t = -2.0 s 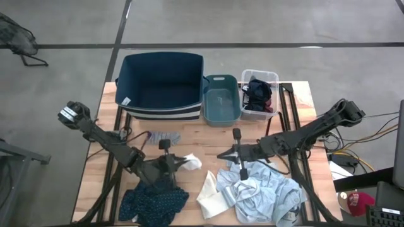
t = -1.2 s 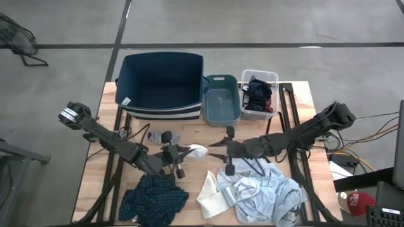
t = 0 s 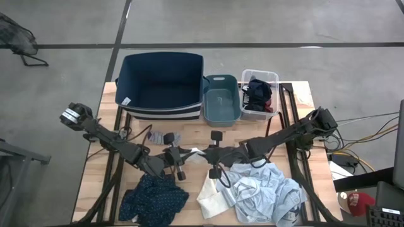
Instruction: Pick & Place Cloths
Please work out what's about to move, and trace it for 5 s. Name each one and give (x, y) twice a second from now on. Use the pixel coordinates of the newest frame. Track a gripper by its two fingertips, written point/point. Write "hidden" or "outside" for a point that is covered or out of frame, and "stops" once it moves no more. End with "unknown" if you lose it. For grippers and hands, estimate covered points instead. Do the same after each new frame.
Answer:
small white sock: (196, 155) (201, 147) (215, 123) (219, 101) (220, 100) (221, 104) (222, 107) stops
long cream sock: (211, 197) (211, 197) (211, 197) (211, 197) (211, 197) (211, 197) (211, 197) (211, 197) (212, 197) (211, 191) (207, 176)
robot's left gripper: (195, 150)/(196, 151) (195, 149)/(196, 154) (194, 148)/(197, 155) (195, 148)/(197, 156) (195, 149)/(197, 156) (202, 179)/(200, 187) (206, 191)/(203, 198) (204, 198)/(201, 205) (206, 202)/(203, 207) (205, 193)/(205, 193) (201, 163)/(201, 164)
robot's right gripper: (198, 153)/(198, 153) (207, 142)/(207, 142) (223, 120)/(223, 120) (227, 96)/(228, 96) (223, 97)/(226, 94) (213, 117)/(218, 108) (212, 132)/(216, 121) (214, 133)/(218, 124) (214, 134)/(218, 125) (215, 136)/(218, 127) (214, 139)/(217, 132)

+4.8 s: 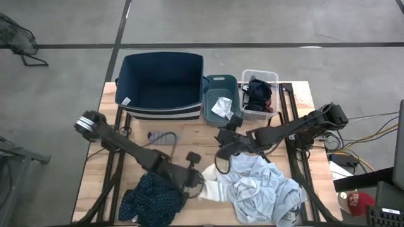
long cream sock: (209, 183) (204, 164) (200, 152) (200, 151) (199, 150) (198, 155) (198, 156) (198, 153) (208, 131) (222, 104) (218, 89)
robot's left gripper: (205, 181)/(205, 182) (195, 150)/(195, 150) (194, 145)/(194, 146) (193, 142)/(194, 143) (195, 145)/(195, 145) (199, 155)/(199, 156) (199, 155)/(199, 156) (194, 142)/(196, 146) (192, 139)/(197, 147) stops
robot's right gripper: (215, 136)/(218, 129) (211, 141)/(213, 135) (207, 152)/(208, 148) (200, 159)/(201, 151) (200, 157)/(203, 142) (200, 156)/(203, 143) (202, 153)/(202, 152) (202, 150)/(202, 150) (214, 128)/(214, 128) (228, 97)/(228, 97) (226, 85)/(227, 85)

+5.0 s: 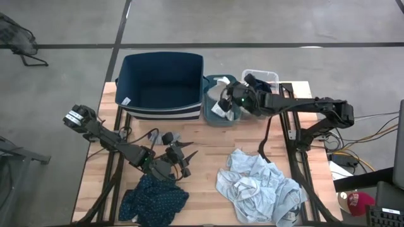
long cream sock: (218, 89) (215, 101) (216, 104) (218, 106) stops
gray striped sock: (164, 137) (164, 137) hidden hidden hidden hidden hidden (193, 151) (196, 157) (199, 159) (201, 157)
robot's left gripper: (193, 142)/(197, 150) (193, 142)/(197, 150) (192, 141)/(196, 148) (182, 131)/(188, 137) (171, 132)/(176, 137) (172, 138)/(176, 143) (176, 143)/(176, 144) (189, 150)/(189, 151) (197, 162)/(197, 162) (198, 155)/(198, 156) (200, 157)/(200, 158)
robot's right gripper: (226, 85)/(227, 85) (222, 96)/(223, 95) (219, 101)/(225, 95) (213, 118)/(218, 108) (210, 127)/(214, 118) (211, 128)/(214, 120) (210, 131)/(213, 123) (211, 145)/(212, 137) (207, 157)/(205, 147) (205, 161)/(202, 149) (203, 159)/(201, 147)

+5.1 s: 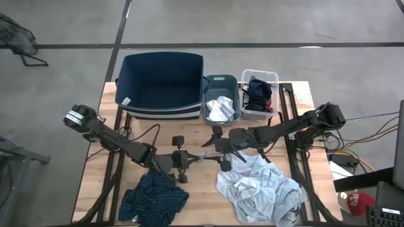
gray striped sock: (201, 157) (201, 157) (202, 157) (201, 148) (207, 134) (214, 120) (217, 112) stops
robot's right gripper: (203, 158)/(201, 147) (203, 157)/(203, 154) (204, 156)/(203, 156) (204, 148)/(204, 147) (212, 122)/(212, 122) (222, 100)/(223, 100) (217, 108)/(222, 103) (211, 128)/(217, 116) (221, 158)/(222, 147) (241, 186)/(242, 176) (250, 191)/(254, 179)

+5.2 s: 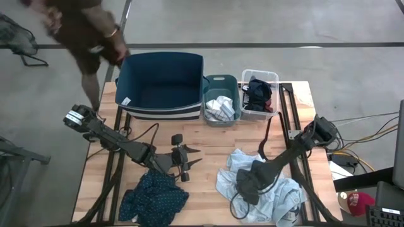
light blue shirt: (260, 189) (257, 186) (250, 180) (230, 160) (226, 157) (225, 158) (224, 157) (221, 155) (218, 153) (211, 138) (196, 105)
robot's left gripper: (200, 151)/(202, 158) (200, 151)/(202, 158) (200, 151)/(202, 158) (200, 151)/(202, 158) (201, 152)/(202, 159) (200, 152)/(202, 160) (202, 157)/(203, 164) (202, 158)/(202, 165) (202, 164)/(202, 172) (201, 170)/(200, 178) (198, 178)/(196, 186)
robot's right gripper: (250, 191)/(253, 180) (234, 183)/(234, 182) (221, 161)/(221, 160) (237, 141)/(238, 140) (236, 166)/(236, 163) (228, 182)/(229, 170) (228, 182)/(229, 169) (225, 174)/(225, 172) (221, 158)/(222, 156) (215, 133)/(215, 131) (200, 88)/(201, 85)

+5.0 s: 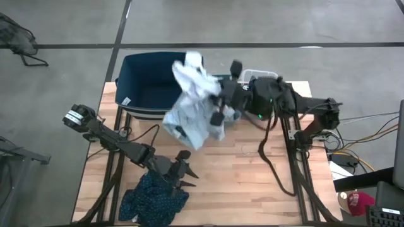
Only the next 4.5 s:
light blue shirt: (196, 105) (184, 62) (182, 66) (177, 76) (173, 90) (171, 95) stops
robot's left gripper: (198, 178)/(196, 186) (198, 178)/(196, 186) (198, 178)/(196, 186) (199, 176)/(196, 183) (198, 176)/(196, 183) (202, 170)/(201, 178) (184, 179)/(183, 186) (171, 188)/(171, 196) (162, 189)/(163, 196) (156, 190)/(160, 203)
robot's right gripper: (200, 88)/(201, 85) (186, 37)/(189, 34) (174, 43)/(177, 40) (179, 60)/(183, 55) (179, 67)/(185, 58) (203, 86)/(205, 81) (197, 120)/(197, 120) (210, 132)/(210, 132) (230, 147)/(230, 147) (232, 150)/(232, 150)

